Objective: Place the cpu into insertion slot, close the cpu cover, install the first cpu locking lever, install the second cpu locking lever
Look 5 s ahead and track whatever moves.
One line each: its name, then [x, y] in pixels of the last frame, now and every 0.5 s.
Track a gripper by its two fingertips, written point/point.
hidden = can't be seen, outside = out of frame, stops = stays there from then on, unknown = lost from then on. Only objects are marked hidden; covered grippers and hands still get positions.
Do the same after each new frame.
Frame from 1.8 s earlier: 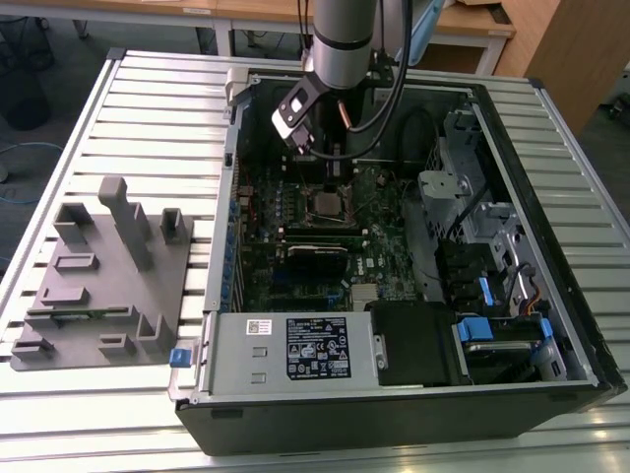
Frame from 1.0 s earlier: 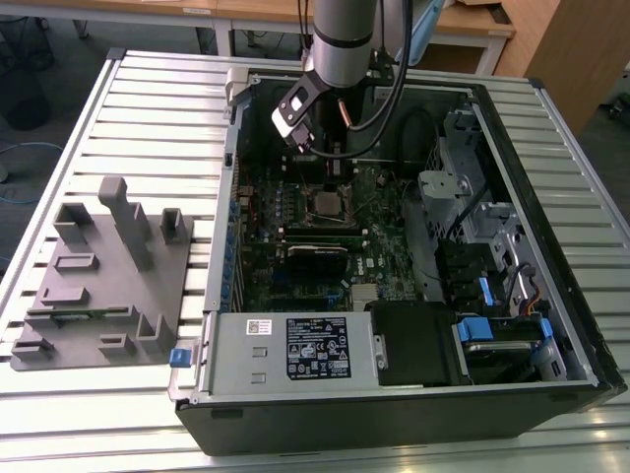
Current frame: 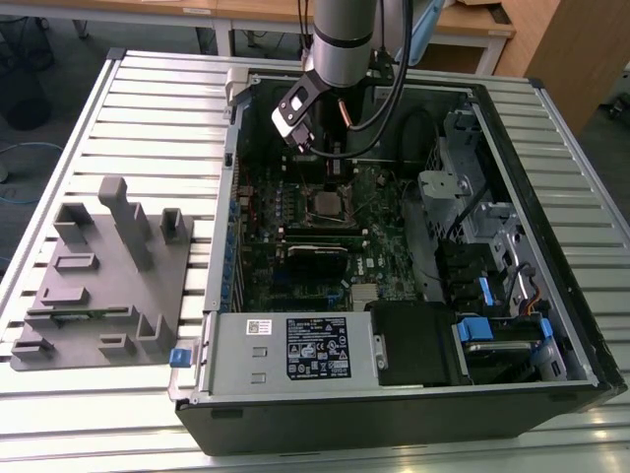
black robot gripper: [328, 190]/[333, 189] [328, 190]/[333, 189] [328, 189]/[333, 188] [328, 189]/[333, 188] [328, 189]/[333, 188] [328, 187]/[333, 186] [329, 181]/[334, 180] [330, 178]/[335, 177] [330, 176]/[335, 175] stops

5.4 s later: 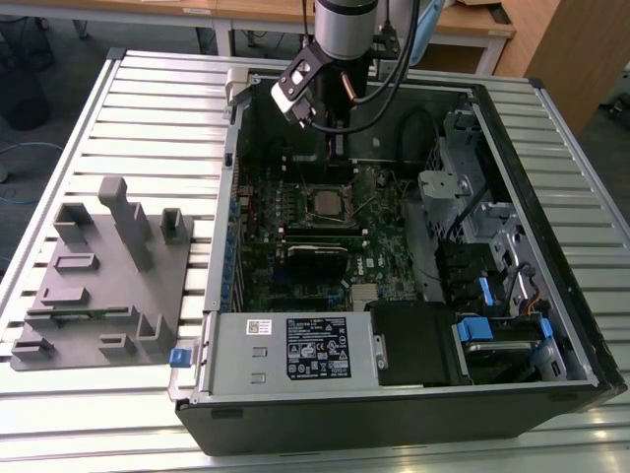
black robot gripper: [331, 170]/[336, 169] [331, 170]/[336, 169] [331, 169]/[336, 168] [331, 169]/[336, 168] [331, 168]/[336, 167] [332, 166]/[337, 165] [336, 166]/[341, 165] [341, 166]/[346, 165] [346, 167]/[351, 166] [351, 167]/[356, 166] [355, 167]/[360, 166]

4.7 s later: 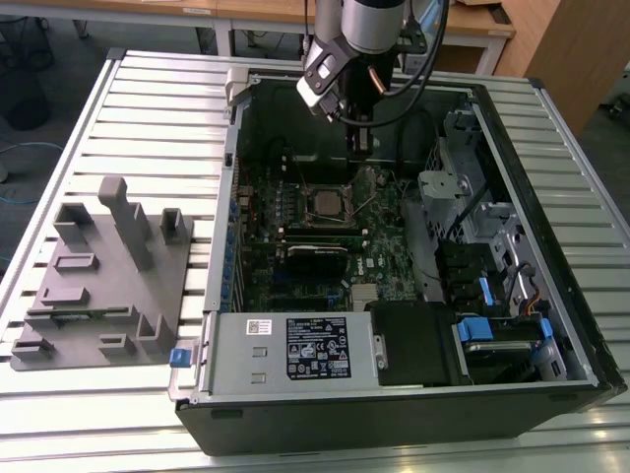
black robot gripper: [352, 167]/[357, 166] [357, 167]/[362, 166] [362, 168]/[367, 167] [369, 169]/[374, 169] [375, 170]/[380, 169] [381, 170]/[386, 169] [386, 171]/[391, 170] [388, 171]/[393, 170] [388, 175]/[393, 174] [387, 180]/[392, 179] [386, 183]/[391, 182]

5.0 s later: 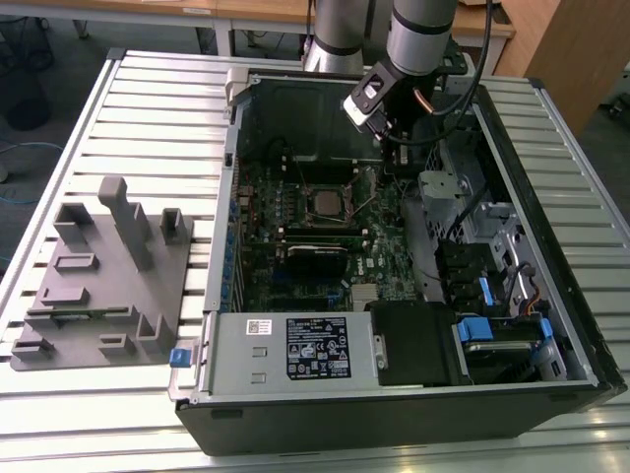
metal cpu socket cover: [360, 194] [360, 194] [360, 194] [360, 194] [360, 194] [360, 194] [360, 194] [357, 193] [353, 193] [350, 192] [346, 191]
black robot gripper: [386, 183]/[391, 182] [386, 183]/[391, 182] [385, 185]/[389, 184] [384, 186]/[389, 185] [384, 187]/[389, 186] [383, 187]/[388, 186] [383, 187]/[388, 186] [377, 187]/[382, 186] [371, 187]/[376, 186] [365, 187]/[370, 186] [359, 186]/[363, 185]

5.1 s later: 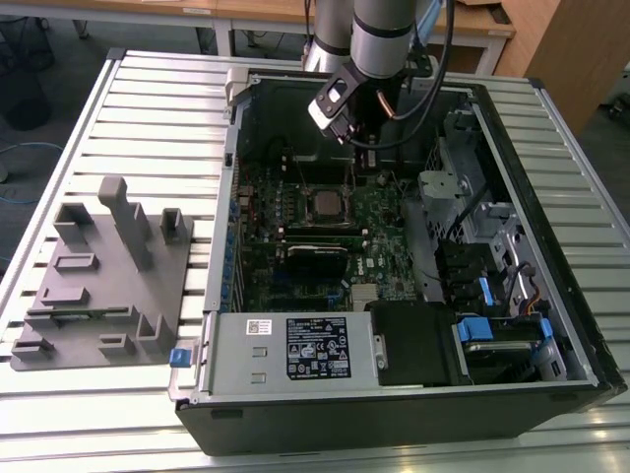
metal cpu socket cover: [345, 191] [334, 195] [329, 198] stops
black robot gripper: [357, 186]/[362, 185] [352, 186]/[357, 185] [349, 185]/[354, 184] [348, 185]/[352, 184] [347, 185]/[352, 184] [347, 185]/[352, 184] [346, 185]/[351, 184] [346, 185]/[351, 184] [342, 187]/[347, 186] [336, 189]/[341, 188] [334, 192]/[339, 191]

